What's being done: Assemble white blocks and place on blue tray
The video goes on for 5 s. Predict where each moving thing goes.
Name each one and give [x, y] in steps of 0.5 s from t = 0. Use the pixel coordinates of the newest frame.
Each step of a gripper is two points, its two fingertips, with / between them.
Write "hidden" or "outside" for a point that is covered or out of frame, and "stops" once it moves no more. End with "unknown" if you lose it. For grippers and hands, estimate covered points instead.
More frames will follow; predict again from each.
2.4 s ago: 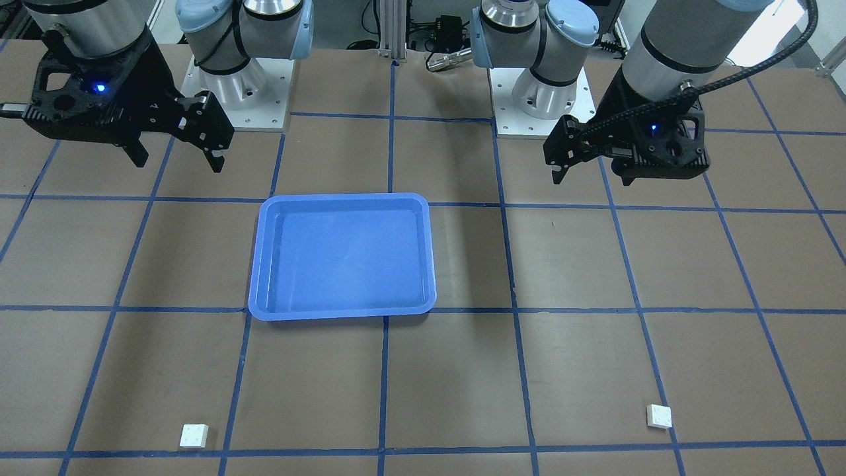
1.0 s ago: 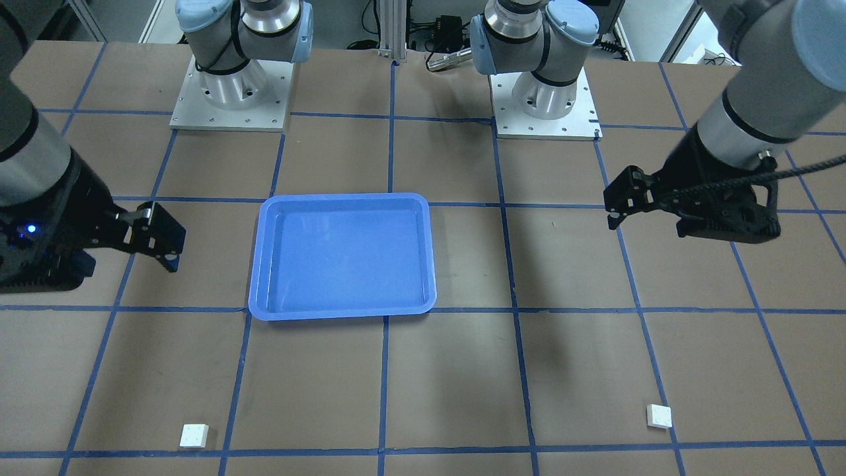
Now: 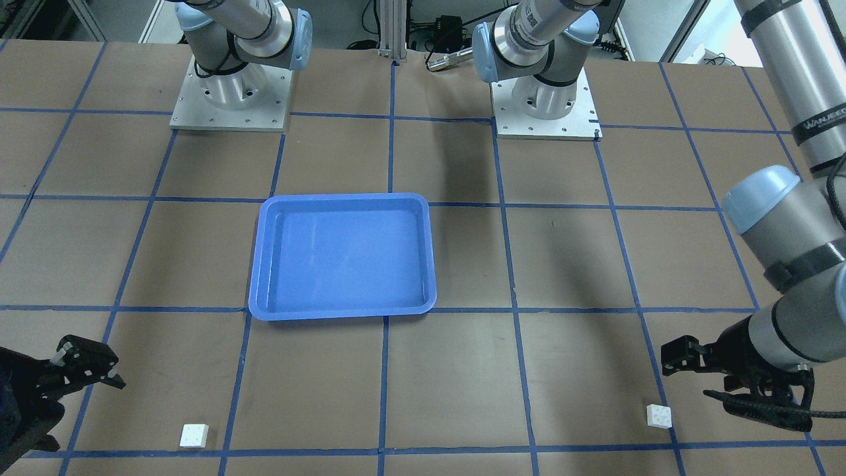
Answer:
small white block: [194, 435] [194, 435] [194, 435] [194, 435] [194, 435] [194, 435] [194, 435] [194, 435] [194, 435] [191, 415] [189, 396]
small white block: [658, 416] [658, 416] [658, 416] [660, 418] [644, 405] [615, 380] hidden hidden hidden hidden hidden
robot's left gripper: [723, 383]/[666, 369] [700, 412]/[648, 395] [691, 424]/[641, 407] [680, 422]/[644, 410] [672, 414]/[653, 408] [623, 378]/[602, 375] [526, 334]/[505, 334] [448, 293]/[428, 294] [388, 271]/[369, 273] [369, 256]/[351, 257] [363, 252]/[346, 254]
robot's right gripper: [119, 384]/[59, 441] [111, 387]/[76, 453] [157, 386]/[139, 448] [186, 394]/[169, 453] [199, 404]/[183, 463] [202, 402]/[189, 461] [205, 405]/[194, 455] [205, 407]/[195, 453] [202, 412]/[193, 450] [196, 422]/[190, 445] [191, 393]/[185, 415]

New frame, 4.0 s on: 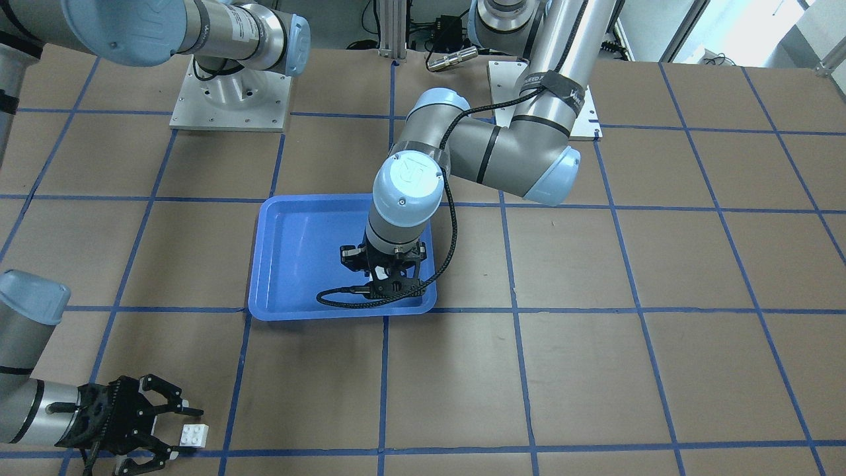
small white block: [194, 435] [191, 415] [189, 396] [212, 334] [242, 272] [259, 249] [283, 242] [313, 245] [323, 247] [328, 246] [331, 246]
robot's left gripper: [388, 271]/[369, 273] [369, 256]/[351, 257] [363, 252]/[346, 254] [363, 252]/[345, 253] [361, 249]/[341, 251] [366, 245]/[331, 247] [403, 251]/[355, 253] [496, 266]/[443, 265] [578, 267]/[521, 265] [599, 259]/[541, 259] [608, 252]/[549, 253]
robot's right gripper: [202, 412]/[193, 450] [196, 422]/[190, 445] [191, 393]/[185, 415] [219, 318]/[215, 339] [250, 258]/[247, 276] [273, 236]/[270, 253] [295, 232]/[293, 247] [319, 241]/[316, 256] [331, 240]/[329, 255] stops

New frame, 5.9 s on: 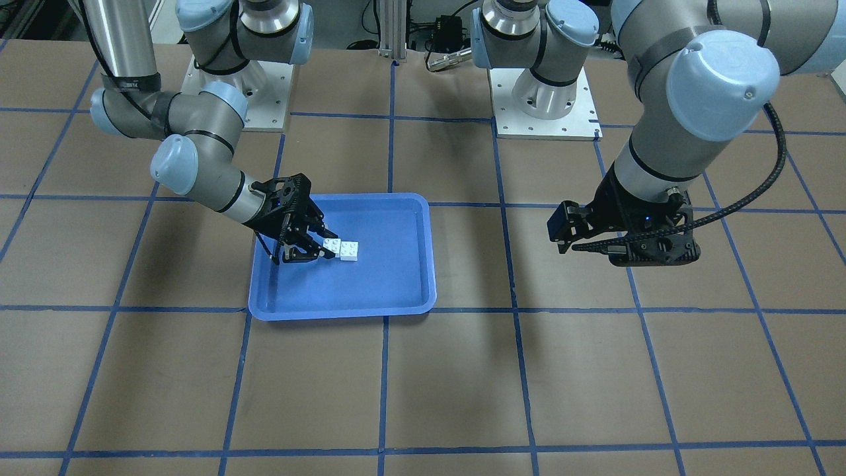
robot's left gripper: [622, 247]/[562, 249] [620, 246]/[560, 248] [621, 237]/[561, 238] [624, 236]/[564, 237] [622, 235]/[563, 237] [620, 232]/[560, 233] [615, 207]/[554, 205] [620, 192]/[559, 191] stops
robot's right gripper: [335, 240]/[333, 255] [336, 241]/[333, 256] [336, 241]/[334, 256] [337, 244]/[335, 259] [336, 234]/[329, 267] [320, 239]/[304, 279] [269, 231]/[235, 271] [216, 182]/[156, 220] [214, 157]/[140, 176] [213, 160]/[139, 156] [228, 164]/[156, 158]

